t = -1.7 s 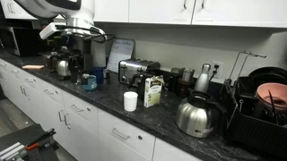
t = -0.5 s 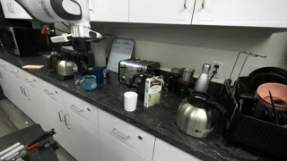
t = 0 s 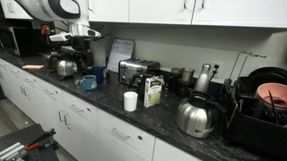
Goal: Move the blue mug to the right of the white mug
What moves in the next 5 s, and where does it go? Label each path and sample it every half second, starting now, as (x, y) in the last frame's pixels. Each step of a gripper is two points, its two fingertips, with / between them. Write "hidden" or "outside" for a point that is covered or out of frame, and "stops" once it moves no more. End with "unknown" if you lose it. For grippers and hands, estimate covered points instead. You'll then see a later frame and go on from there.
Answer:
teal blue mug: (89, 83) (89, 83) (89, 83) (89, 83) (89, 83) (89, 83) (89, 83) (89, 82) (91, 81) (92, 80) (95, 79)
gripper: (90, 74)/(80, 71) (89, 69)/(83, 65) (89, 70)/(83, 65) (89, 70)/(83, 65) (92, 74)/(87, 69) (93, 81)/(89, 76) (94, 83)/(92, 79) (93, 80)/(92, 79) (93, 80)/(93, 79) (95, 77)/(95, 77) (94, 76)/(94, 76)

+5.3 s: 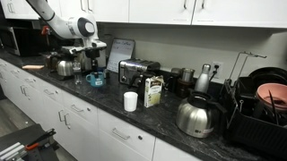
teal blue mug: (96, 79) (100, 80) (104, 80) (110, 80) (120, 79) (122, 78) (122, 78) (128, 74) (134, 67) (142, 74) (148, 90)
gripper: (97, 77)/(97, 77) (102, 77)/(102, 77) (102, 77)/(102, 77) (112, 77)/(112, 77) (121, 75)/(121, 75) (121, 74)/(121, 74) (120, 75)/(121, 74) (125, 71)/(126, 71) (130, 62)/(131, 62) (137, 70)/(138, 70) (142, 85)/(144, 85)

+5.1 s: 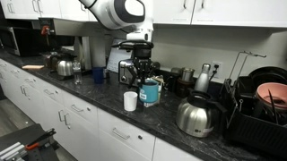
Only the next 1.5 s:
teal blue mug: (148, 92) (140, 106) (140, 109) (140, 110)
gripper: (142, 87)/(143, 87) (133, 102)/(134, 102) (133, 104)/(135, 104) (131, 101)/(142, 100)

